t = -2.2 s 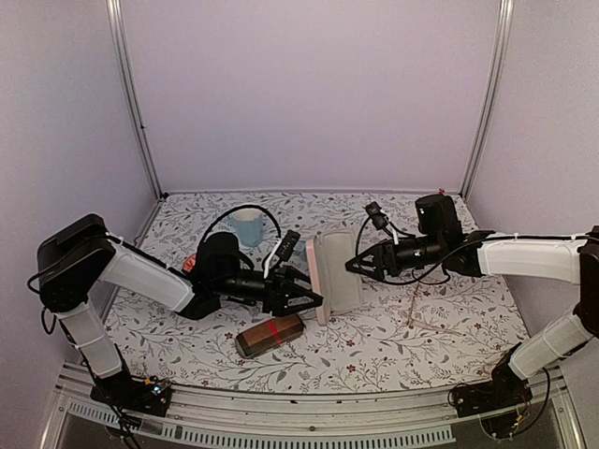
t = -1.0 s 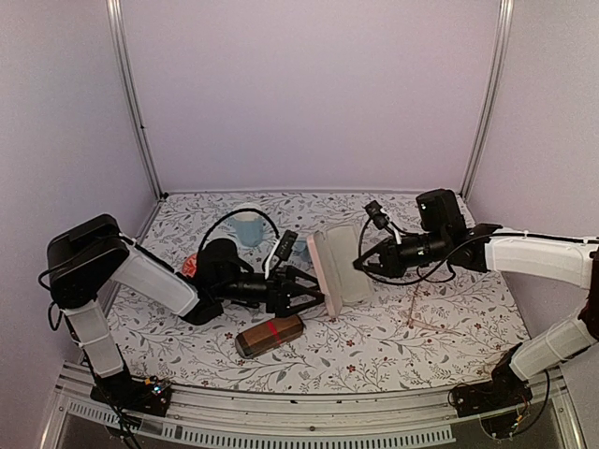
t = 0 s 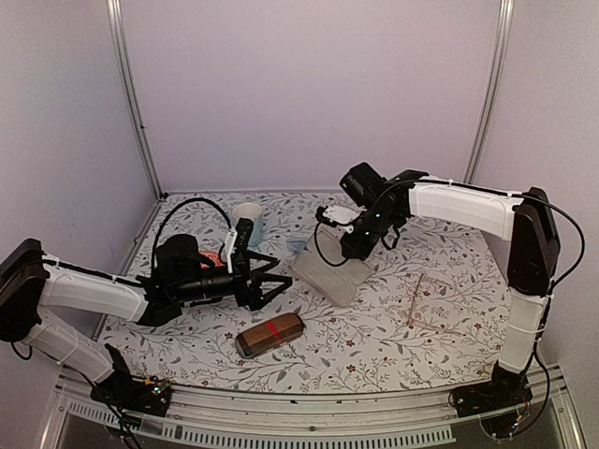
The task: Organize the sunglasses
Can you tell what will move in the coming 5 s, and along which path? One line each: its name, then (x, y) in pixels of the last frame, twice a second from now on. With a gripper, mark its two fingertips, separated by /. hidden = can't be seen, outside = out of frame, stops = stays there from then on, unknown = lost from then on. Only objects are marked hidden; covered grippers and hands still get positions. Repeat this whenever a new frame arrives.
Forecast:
pink glasses case: (332, 267) (335, 283) stops
translucent pink sunglasses: (426, 303) (426, 303) (426, 303) (426, 303) (426, 303) (425, 300) (424, 296) (416, 291) (377, 281) (341, 286) (330, 295)
robot's left gripper: (277, 262)/(291, 281) (268, 263)/(286, 281) (268, 263)/(285, 280) (271, 268)/(289, 283) (273, 269)/(291, 283) (276, 268)/(294, 283) (278, 268)/(296, 282) (272, 260)/(293, 274) (283, 242)/(297, 266) (292, 251)/(295, 290) (304, 256)/(301, 292)
robot's right gripper: (345, 256)/(347, 252) (346, 272)/(348, 267) (345, 278)/(354, 262) (386, 288)/(406, 278) (403, 302)/(418, 299) (406, 300)/(415, 298) (411, 298)/(416, 297) (415, 292)/(416, 292) (388, 269)/(390, 268) (344, 298)/(344, 296) (335, 306)/(335, 304)

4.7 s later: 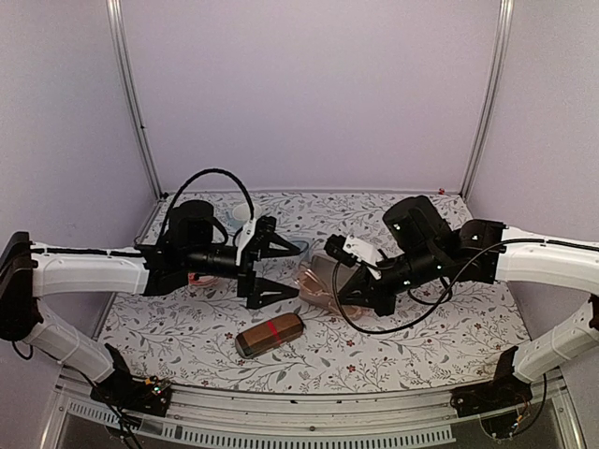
translucent pink sunglasses: (329, 292) (330, 297) (328, 296) (326, 295) (335, 286) (335, 285) (337, 285) (337, 286) (337, 286) (338, 282) (339, 277)
robot's left gripper: (298, 252)/(297, 293) (307, 260)/(303, 292) (314, 275)/(309, 294) (314, 275)/(308, 299) (292, 247)/(303, 263) (291, 256)/(305, 252) (305, 272)/(316, 265) (311, 276)/(319, 271) (312, 275)/(318, 270) (309, 269)/(315, 266) (300, 260)/(307, 258)
robot's right gripper: (337, 301)/(338, 299) (335, 306)/(335, 305) (334, 305)/(335, 304) (334, 302)/(335, 300) (342, 295)/(343, 294) (339, 293)/(341, 291) (338, 295)/(339, 294) (337, 294)/(338, 292) (334, 298)/(340, 289) (329, 291)/(348, 268) (379, 248)/(402, 242)

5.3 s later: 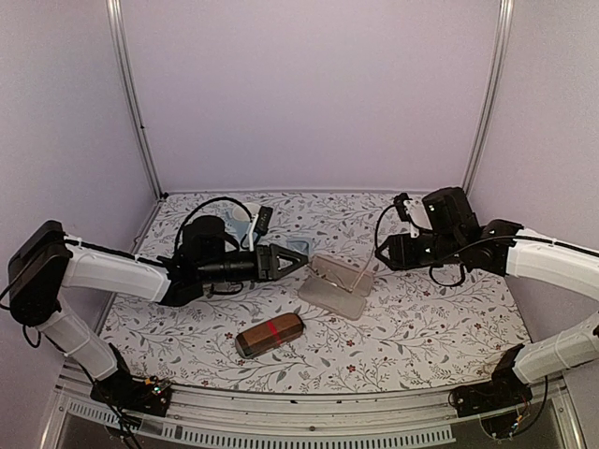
translucent pink sunglasses: (339, 277) (339, 277) (331, 278) (330, 279) (330, 280) (330, 282) (330, 285) (330, 288) (329, 288) (328, 288) (336, 286)
robot's left gripper: (299, 262)/(306, 259) (299, 261)/(306, 259) (301, 268)/(308, 266) (301, 269)/(308, 267) (300, 268)/(307, 266) (302, 269)/(307, 268) (303, 278)/(308, 273) (304, 281)/(309, 275) stops
robot's right gripper: (376, 253)/(395, 250) (368, 262)/(382, 260) (342, 274)/(357, 270) (337, 279)/(354, 273) (337, 273)/(354, 261) (332, 287)/(343, 273) (321, 301)/(337, 282) (321, 300)/(332, 286) (322, 300)/(331, 289) (324, 298)/(331, 289) (330, 295)/(338, 286)

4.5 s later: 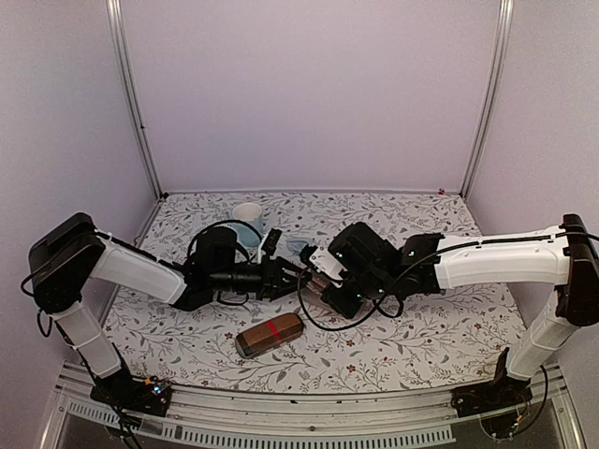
pink glasses case: (336, 286) (336, 286) (336, 286) (336, 286) (338, 283) (341, 277) stops
translucent pink sunglasses: (328, 288) (336, 286) (340, 287) (342, 291) (360, 288) (395, 280) (410, 274) (407, 288) stops
robot's left gripper: (305, 284)/(310, 277) (303, 285)/(312, 277) (295, 279)/(307, 271) (275, 264)/(292, 260) (266, 265)/(285, 263) (264, 259)/(285, 259) (264, 261)/(286, 261) (270, 263)/(291, 263) stops
robot's right gripper: (324, 298)/(331, 289) (331, 294)/(339, 286) (340, 291)/(347, 284) (340, 294)/(345, 288) (344, 297)/(350, 291) (391, 291)/(399, 287) (403, 277)/(413, 276) (401, 288)/(414, 289) (398, 287)/(418, 289) (387, 262)/(405, 262) (348, 271)/(359, 269)

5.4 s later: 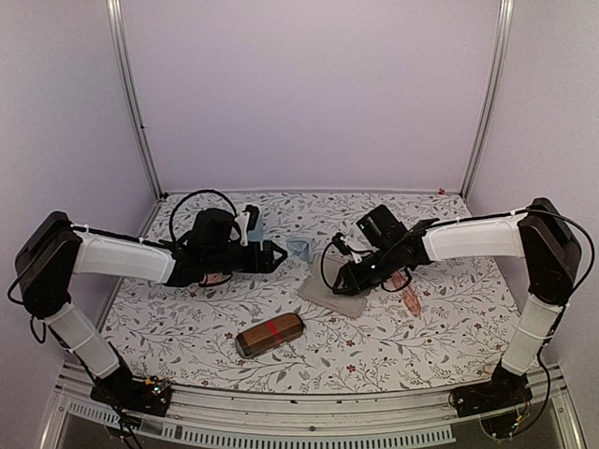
light blue cleaning cloth: (300, 248) (300, 248) (300, 248) (301, 248) (289, 237) (306, 222) (346, 286) (354, 329) (350, 335) stops
robot's left gripper: (262, 254)/(285, 254) (278, 235)/(298, 238) (281, 246)/(294, 248) (289, 246)/(292, 247) (281, 239)/(281, 239) (300, 219)/(300, 219) (338, 279)/(338, 279) (360, 325)/(360, 326) (327, 315)/(332, 316) (310, 288)/(320, 292) (296, 278)/(310, 283)
robot's right gripper: (334, 291)/(344, 288) (327, 273)/(339, 269) (330, 278)/(342, 274) (333, 283)/(345, 279) (334, 279)/(347, 274) (336, 266)/(353, 260) (369, 261)/(384, 254) (380, 269)/(396, 265) (375, 301)/(391, 297) (346, 352)/(360, 343) (339, 360)/(351, 351)

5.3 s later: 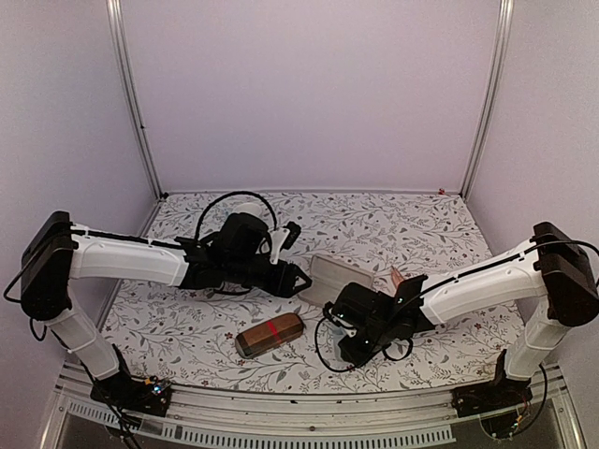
light blue cleaning cloth: (349, 334) (349, 334) (350, 334) (351, 335) (350, 336) (353, 334) (357, 333) stops
robot's left gripper: (296, 278)/(310, 283) (296, 278)/(310, 283) (297, 278)/(310, 283) (296, 279)/(310, 284) (296, 281)/(310, 286) (293, 287)/(307, 293) (304, 309)/(317, 318) (325, 321)/(335, 331) (331, 328)/(339, 335) (337, 333)/(341, 335) (340, 332)/(340, 332)
robot's right gripper: (343, 358)/(352, 351) (349, 354)/(353, 351) (354, 347)/(357, 344) (352, 351)/(357, 347) (348, 357)/(354, 352) (351, 351)/(353, 349) (372, 347)/(374, 347) (382, 348)/(389, 346) (378, 348)/(385, 345) (377, 347)/(385, 345) (366, 359)/(374, 355)

